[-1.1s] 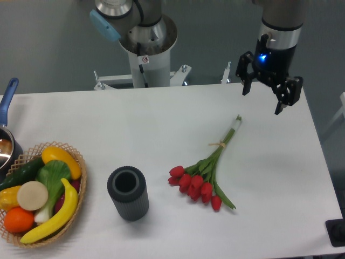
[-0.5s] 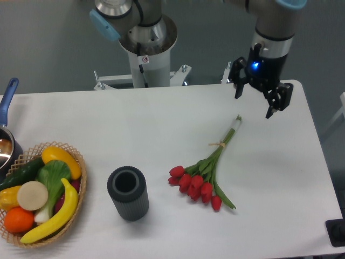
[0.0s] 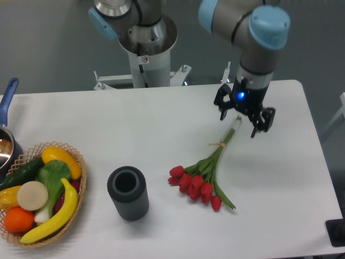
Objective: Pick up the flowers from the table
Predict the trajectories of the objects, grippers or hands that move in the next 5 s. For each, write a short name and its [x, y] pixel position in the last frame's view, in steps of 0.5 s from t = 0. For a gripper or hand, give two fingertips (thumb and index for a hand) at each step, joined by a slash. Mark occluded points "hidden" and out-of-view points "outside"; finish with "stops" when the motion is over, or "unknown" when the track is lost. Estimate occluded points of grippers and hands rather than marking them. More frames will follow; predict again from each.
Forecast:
bunch of red tulips: [205, 169] [205, 169] [205, 169] [205, 169] [205, 169] [205, 169] [204, 168] [205, 169] [211, 174] [216, 178] [217, 166]
dark ribbed cylindrical vase: [128, 193] [128, 193] [128, 193] [122, 185] [118, 180] stops
human hand: outside outside [151, 256]/[158, 237] [115, 233]/[132, 208] outside outside outside outside outside outside outside
gripper: [251, 136]/[222, 121] [244, 153]/[219, 136] [236, 157]/[213, 140] [231, 161]/[209, 145] [229, 162]/[207, 145] [224, 162]/[205, 147] [219, 159]/[208, 152] [217, 159]/[213, 155] [226, 162]/[221, 159] [229, 169]/[223, 166] [226, 163]/[219, 159]

